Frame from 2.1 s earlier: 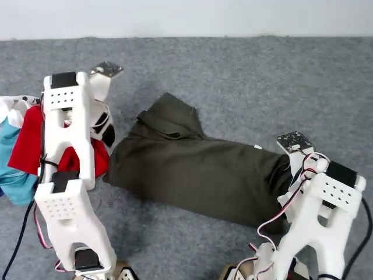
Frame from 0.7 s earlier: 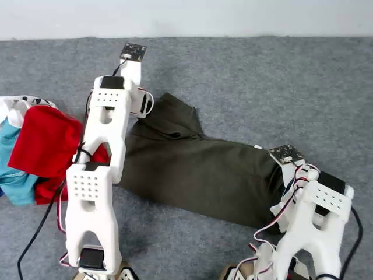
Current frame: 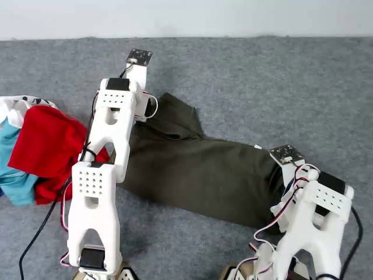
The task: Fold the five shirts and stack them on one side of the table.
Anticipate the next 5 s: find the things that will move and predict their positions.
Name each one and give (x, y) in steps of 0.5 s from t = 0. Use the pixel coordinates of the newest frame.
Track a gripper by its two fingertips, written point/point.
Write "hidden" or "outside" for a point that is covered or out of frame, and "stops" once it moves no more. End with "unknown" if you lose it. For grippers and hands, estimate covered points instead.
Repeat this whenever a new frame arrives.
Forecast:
left gripper: (144, 125)/(132, 123) (145, 126)/(134, 124) (144, 126)/(137, 125) (144, 126)/(139, 126) (143, 127)/(140, 127) (141, 129)/(138, 129) (139, 131)/(136, 131) (139, 139)/(136, 138) (137, 140)/(131, 138) (138, 133)/(129, 131) (151, 110)/(138, 109)
right gripper: (275, 212)/(279, 210) (275, 212)/(279, 210) (275, 212)/(279, 210) (275, 212)/(279, 210) (275, 212)/(279, 210) (275, 213)/(279, 210) (274, 213)/(279, 211) (274, 213)/(279, 211) (274, 216)/(278, 214) (273, 218)/(277, 215) (270, 220)/(274, 218)

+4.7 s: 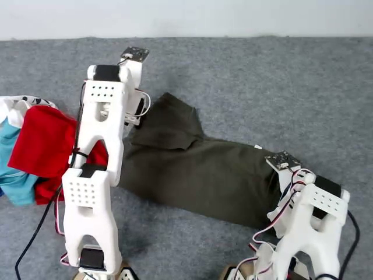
left gripper: (139, 128)/(128, 127) (159, 98)/(145, 97) (164, 101)/(152, 100) (170, 104)/(159, 103) (167, 102)/(163, 101) (161, 98)/(157, 97) (148, 111)/(145, 110) (141, 140)/(137, 139) (133, 150)/(130, 149) (136, 152)/(132, 150) (134, 141)/(125, 138)
right gripper: (273, 218)/(277, 215) (268, 222)/(272, 220) (268, 222)/(272, 219) (268, 221)/(272, 219) (268, 221)/(272, 219) (268, 221)/(272, 219) (268, 221)/(272, 219) (269, 217)/(274, 214) (273, 206)/(277, 204) (272, 188)/(276, 186) (241, 152)/(245, 149)

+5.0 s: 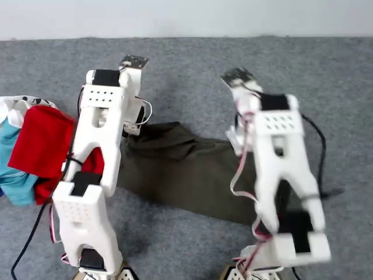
left gripper: (134, 141)/(125, 138) (127, 146)/(115, 143) (114, 143)/(102, 141) (114, 143)/(102, 141) (114, 145)/(102, 143) (115, 147)/(103, 145) (115, 148)/(103, 146) (115, 148)/(103, 146) (106, 148)/(94, 147) (103, 148)/(91, 147) (96, 147)/(83, 146)
right gripper: (241, 152)/(245, 149) (187, 131)/(191, 128) (177, 128)/(181, 126) (174, 135)/(178, 133) (175, 142)/(178, 139) (175, 148)/(178, 146) (175, 152)/(179, 149) (174, 163)/(177, 160) (181, 141)/(184, 138) (178, 148)/(182, 145) (163, 166)/(166, 163)

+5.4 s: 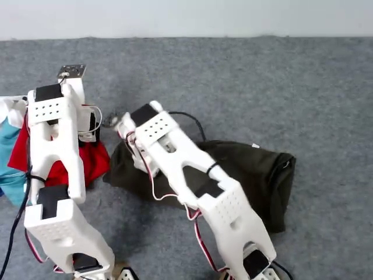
left gripper: (96, 147)/(83, 146) (96, 147)/(83, 146) (96, 147)/(83, 146) (108, 145)/(96, 144) (129, 143)/(117, 141) (139, 152)/(130, 150) (146, 164)/(140, 162) (147, 167)/(142, 164) stops
right gripper: (161, 171)/(165, 169) (155, 167)/(159, 164) (149, 163)/(153, 160) (178, 151)/(182, 149) (230, 134)/(234, 132) (256, 143)/(260, 142) (275, 159)/(279, 159) (279, 169)/(283, 169) (281, 175)/(285, 175) (292, 177)/(296, 177) (278, 187)/(282, 186)

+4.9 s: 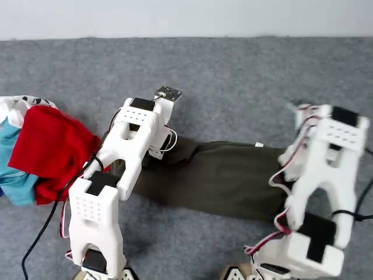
right gripper: (280, 180)/(284, 180) (270, 212)/(274, 211) (271, 228)/(275, 227) (281, 223)/(285, 221) (276, 222)/(280, 220) (274, 222)/(278, 219) (284, 219)/(288, 216) (293, 216)/(297, 214) (272, 219)/(276, 217) (272, 218)/(276, 215) (285, 215)/(289, 212)

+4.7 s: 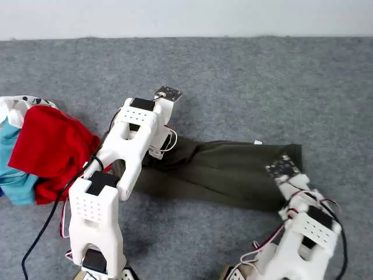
left gripper: (147, 167)/(142, 164) (147, 167)/(142, 164) (147, 167)/(142, 164) (147, 167)/(142, 164) (147, 167)/(142, 164) (147, 166)/(142, 164) (147, 164)/(142, 162) (142, 169)/(137, 167) (137, 174)/(132, 172) stops
right gripper: (282, 215)/(286, 213) (288, 214)/(292, 212) (293, 213)/(297, 211) (276, 215)/(280, 213) (289, 219)/(293, 216) (304, 217)/(308, 215) (290, 203)/(294, 202) (286, 184)/(290, 183) (282, 165)/(286, 165) (284, 164)/(288, 164) (289, 167)/(293, 167)

